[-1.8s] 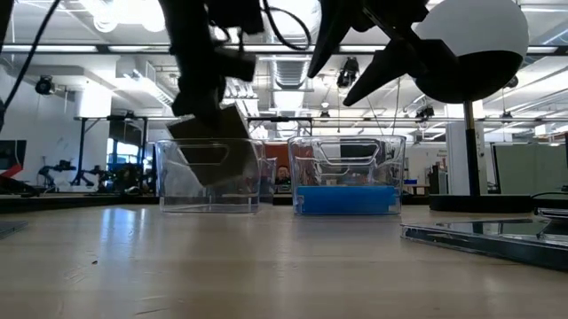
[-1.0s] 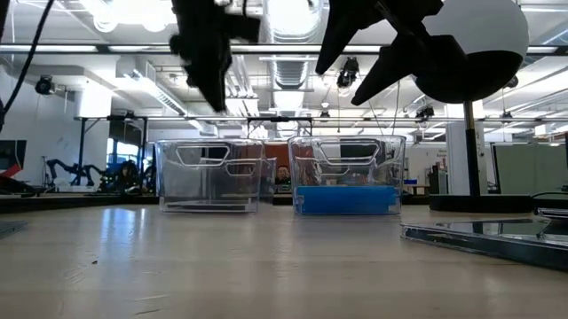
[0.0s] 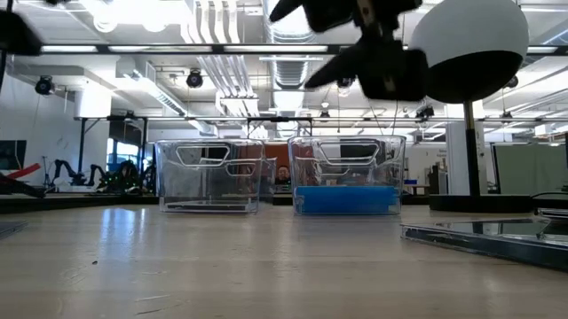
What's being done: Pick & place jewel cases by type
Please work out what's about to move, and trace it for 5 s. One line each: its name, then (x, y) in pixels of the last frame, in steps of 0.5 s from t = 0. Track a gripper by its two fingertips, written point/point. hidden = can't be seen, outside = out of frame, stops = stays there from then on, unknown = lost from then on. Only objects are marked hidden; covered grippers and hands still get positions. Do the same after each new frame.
slim black jewel case: (7, 229) (13, 232) (20, 235) (34, 237) (38, 239) (47, 242) (49, 243) (51, 244) (58, 248) (66, 253) (71, 254)
robot's left gripper: outside outside outside outside outside outside outside outside (6, 213)/(33, 186) (12, 208)/(34, 183) outside/(19, 225)
robot's right gripper: (275, 24)/(305, 82) (216, 106)/(259, 162) (207, 111)/(250, 164) (205, 115)/(247, 166) (198, 110)/(241, 163) (192, 190)/(242, 238) (173, 169)/(223, 221) (157, 192)/(208, 245) stops

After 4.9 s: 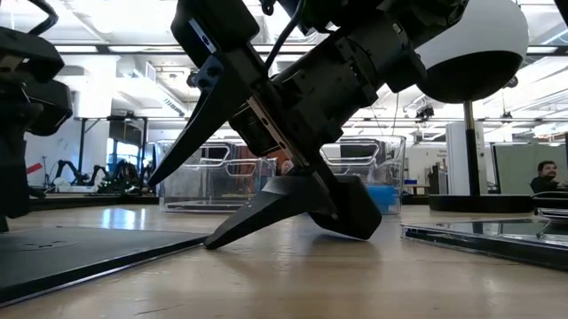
slim black jewel case: (69, 254) (76, 252) (73, 257) (56, 273) (49, 280) (49, 280) (49, 280) (62, 260) (75, 240) (72, 240) (60, 248)
robot's left gripper: outside/(18, 216) (2, 238)/(23, 215) outside (64, 102)/(71, 54) outside outside outside outside outside (20, 227)/(26, 219) outside
robot's right gripper: (154, 192)/(205, 245) (163, 200)/(215, 252) (170, 206)/(221, 256) (159, 194)/(210, 248) (219, 187)/(275, 257) (129, 88)/(227, 232) outside/(33, 288) (70, 163)/(132, 213) (155, 141)/(208, 184) (92, 208)/(168, 261) (108, 219)/(172, 263)

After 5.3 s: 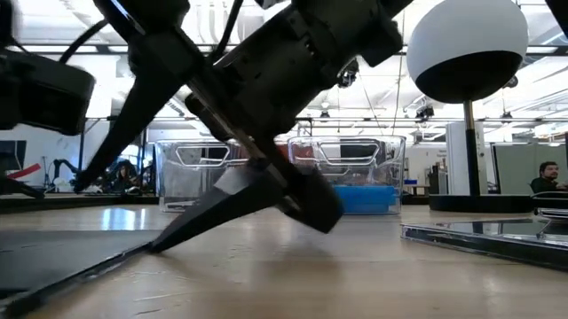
slim black jewel case: (46, 259) (43, 253) (40, 248) (40, 248) (42, 252) (45, 180) (34, 112) (40, 112) (53, 121) (103, 117) (219, 117)
robot's right gripper: (95, 204)/(154, 248) (5, 90)/(67, 162) (20, 122)/(88, 194) (42, 174)/(116, 240) (55, 202)/(128, 262) (38, 110)/(110, 186) outside/(60, 75) (25, 66)/(90, 144) (48, 104)/(51, 107) (160, 76)/(160, 76) (242, 94)/(242, 94)

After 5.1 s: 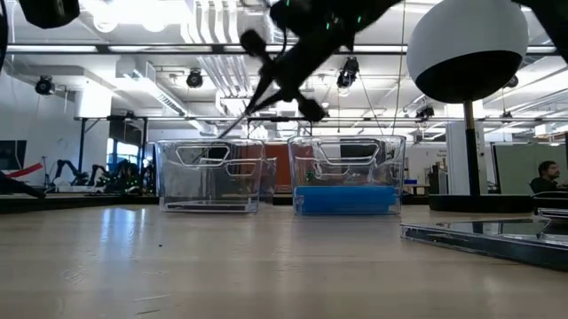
slim black jewel case: (224, 136) (211, 172) (211, 182) (210, 192) (209, 202) stops
slim black jewel case: (555, 214) (555, 214) (555, 214) (555, 214) (555, 214) (555, 214) (508, 205) (335, 216) stops
thick clear jewel case: (508, 241) (508, 241) (508, 241) (508, 241) (508, 241) (508, 241) (508, 241) (404, 242) stops
robot's left gripper: outside (127, 0)/outside (122, 20)/(123, 0) (123, 31)/(124, 11) (122, 32)/(123, 11) (121, 33)/(123, 13) (124, 34)/(126, 13) (125, 39)/(128, 19) (133, 70)/(136, 48) (185, 135)/(196, 117) (224, 192)/(237, 176)
robot's right gripper: (245, 110)/(245, 110) (227, 136)/(233, 143) (225, 104)/(242, 122) (333, 63)/(356, 85) outside outside outside (502, 170)/(507, 183) (388, 169)/(423, 198) (419, 184)/(450, 202) (391, 194)/(419, 219)

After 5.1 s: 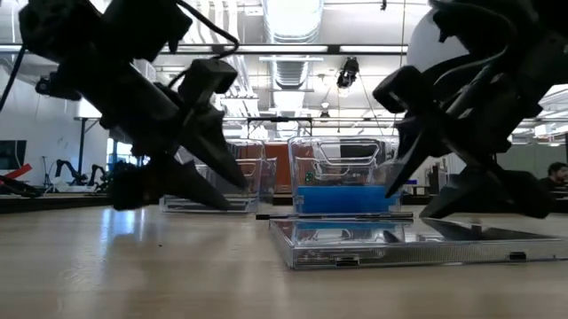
slim black jewel case: (335, 216) (330, 210) (317, 210) (304, 197) (294, 134) (283, 71) (256, 111) (228, 151) (209, 198) stops
thick clear jewel case: (404, 242) (404, 242) (404, 242) (405, 243) (412, 246) (419, 249) stops
robot's left gripper: (230, 199)/(243, 183) (260, 223)/(274, 207) (260, 224)/(274, 208) (202, 184)/(210, 172) (96, 69)/(103, 47) (94, 45)/(100, 20) (84, 74)/(92, 55) (78, 85)/(86, 68) (78, 84)/(85, 67) (81, 79)/(87, 56) (90, 97)/(98, 63)
robot's right gripper: (385, 202)/(414, 226) (357, 205)/(384, 230) (344, 192)/(362, 211) (355, 195)/(357, 197) (301, 14)/(302, 17) (260, 45)/(261, 46) (227, 80)/(227, 80) (219, 124)/(223, 128) (236, 89)/(250, 93) (309, 18)/(318, 25) (566, 41)/(551, 54)

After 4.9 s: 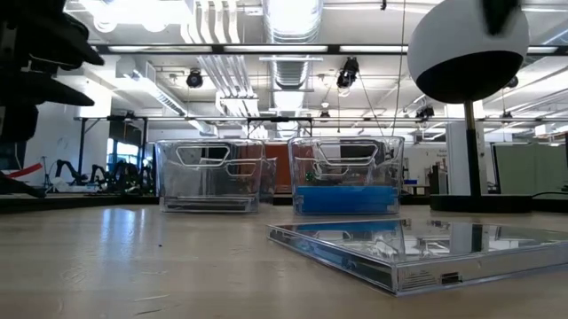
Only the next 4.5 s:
thick clear jewel case: (419, 249) (419, 249) (419, 249) (407, 251) (381, 249) (357, 247) (338, 247) (319, 247) (302, 237) (286, 224)
robot's left gripper: (86, 97)/(94, 65) (115, 71)/(124, 19) (165, 128)/(178, 83) (176, 227)/(189, 199) (215, 270)/(231, 238) (168, 291)/(179, 259) (138, 309)/(142, 280) (137, 310)/(140, 282) (135, 312)/(136, 285) (139, 309)/(140, 282)
robot's right gripper: (495, 4)/(482, 25) outside (510, 192)/(552, 219) (509, 245)/(552, 270) (458, 199)/(494, 242) (414, 137)/(444, 184) (357, 15)/(377, 74) (329, 3)/(347, 60) (405, 196)/(438, 226) (367, 186)/(399, 230)

